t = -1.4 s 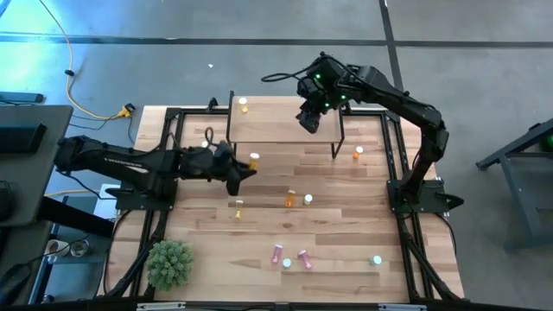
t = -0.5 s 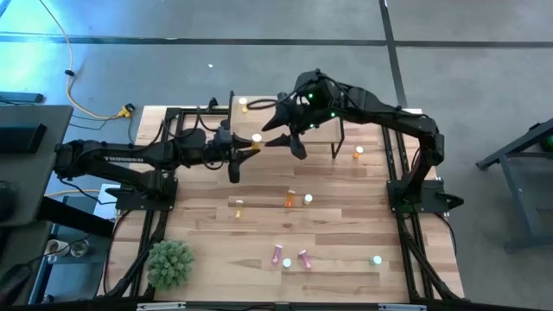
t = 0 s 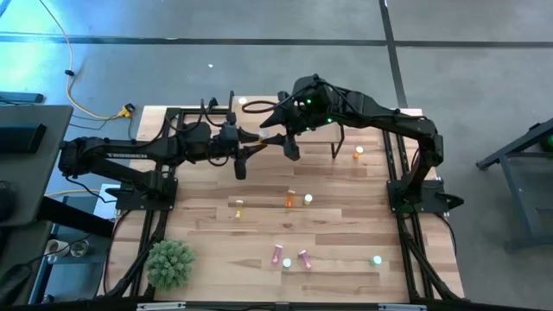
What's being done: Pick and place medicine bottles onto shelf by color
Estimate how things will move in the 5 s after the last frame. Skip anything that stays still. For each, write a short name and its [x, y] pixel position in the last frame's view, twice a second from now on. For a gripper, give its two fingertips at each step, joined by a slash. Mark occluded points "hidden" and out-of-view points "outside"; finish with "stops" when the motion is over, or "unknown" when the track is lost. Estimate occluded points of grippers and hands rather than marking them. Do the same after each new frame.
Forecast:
orange medicine bottle with white cap: [263, 137] [263, 137] [263, 137] [272, 124] [289, 103] [305, 82] [299, 94] [296, 103] stops
robot's left gripper: [266, 139]/[267, 145] [266, 137]/[267, 143] [266, 137]/[267, 143] [266, 137]/[267, 144] [263, 129]/[267, 142] [260, 119]/[265, 131] [257, 113]/[263, 124] stops
robot's right gripper: [262, 142]/[261, 128] [262, 140]/[261, 129] [261, 140]/[260, 133] [261, 140]/[261, 133] [272, 121]/[273, 114] [302, 84]/[305, 77] [294, 97]/[297, 92] [294, 105]/[297, 100] stops

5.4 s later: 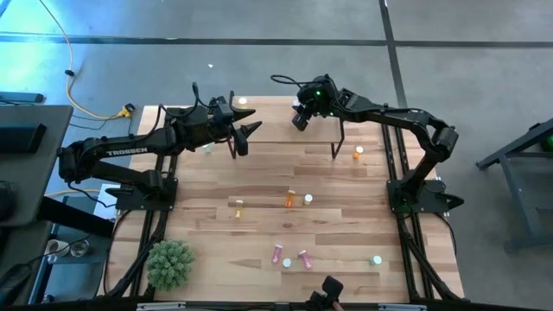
robot's left gripper: [256, 111]/[262, 122] [256, 111]/[262, 122] [255, 112]/[262, 123] [253, 117]/[259, 127] [223, 119]/[232, 127] [195, 135]/[206, 138] [195, 148]/[206, 150] [196, 146]/[207, 148] [199, 146]/[210, 148] stops
robot's right gripper: [293, 107]/[296, 103] [292, 107]/[297, 101] [292, 103]/[296, 96] [292, 96]/[297, 89] [297, 94]/[302, 87] stops

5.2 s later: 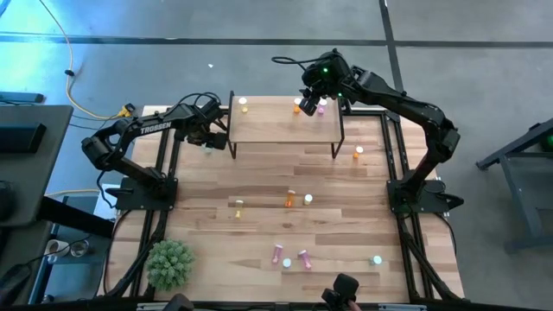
robot's left gripper: [203, 144]/[208, 146] [202, 145]/[207, 146] [200, 126]/[205, 127] [199, 106]/[205, 108] [201, 73]/[207, 75] [222, 65]/[228, 68] [247, 77]/[252, 81] [260, 93]/[264, 97] [264, 99]/[267, 103] stops
robot's right gripper: [300, 91]/[305, 84] [300, 91]/[305, 84] [300, 91]/[305, 84] [300, 91]/[305, 84] [300, 91]/[305, 84] [305, 83]/[311, 75] [309, 84]/[315, 76] [316, 77]/[322, 70] stops

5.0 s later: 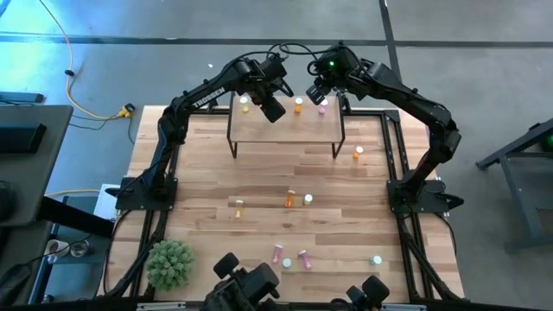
robot's left gripper: [265, 103]/[269, 107] [266, 102]/[270, 108] [266, 101]/[271, 108] [266, 101]/[271, 107] [264, 96]/[269, 103] [260, 102]/[264, 110] [257, 116]/[261, 122] [270, 126]/[273, 131] [271, 120]/[272, 122] [270, 117]/[271, 118] [270, 116]/[270, 116]

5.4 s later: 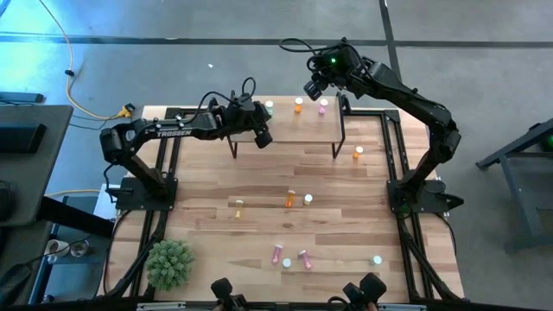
robot's left gripper: [271, 117]/[271, 117] [270, 115]/[270, 115] [270, 116]/[270, 116] [270, 114]/[270, 114] [269, 112]/[269, 112] [269, 111]/[269, 111] [258, 102]/[258, 102] [249, 94]/[252, 100] [246, 93]/[251, 103] [236, 109]/[239, 119] [239, 135]/[240, 146]
robot's right gripper: [313, 73]/[320, 66] [313, 73]/[320, 66] [313, 73]/[320, 66] [313, 73]/[320, 66] [313, 73]/[320, 66] [311, 75]/[317, 69] [317, 80]/[323, 73] [330, 110]/[336, 104] [342, 131]/[348, 128] [320, 162]/[325, 158] [313, 194]/[318, 188]

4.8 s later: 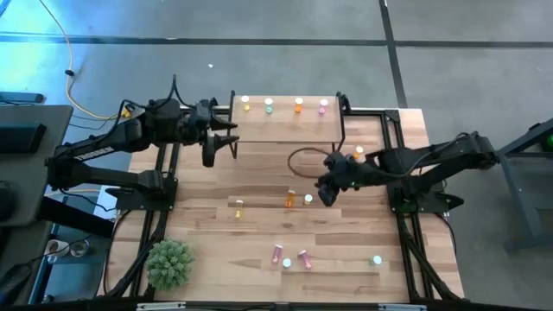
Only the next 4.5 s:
robot's left gripper: [238, 127]/[240, 137] [239, 140]/[240, 152] [239, 142]/[239, 153] [238, 139]/[239, 150] [238, 139]/[239, 150] [240, 135]/[242, 146] stops
robot's right gripper: [315, 185]/[320, 179] [312, 200]/[317, 194] [322, 195]/[329, 188] [342, 184]/[349, 178] [327, 202]/[333, 196] [327, 202]/[333, 197] [328, 204]/[332, 195] [321, 208]/[324, 198] [309, 209]/[313, 200] [305, 205]/[310, 196]

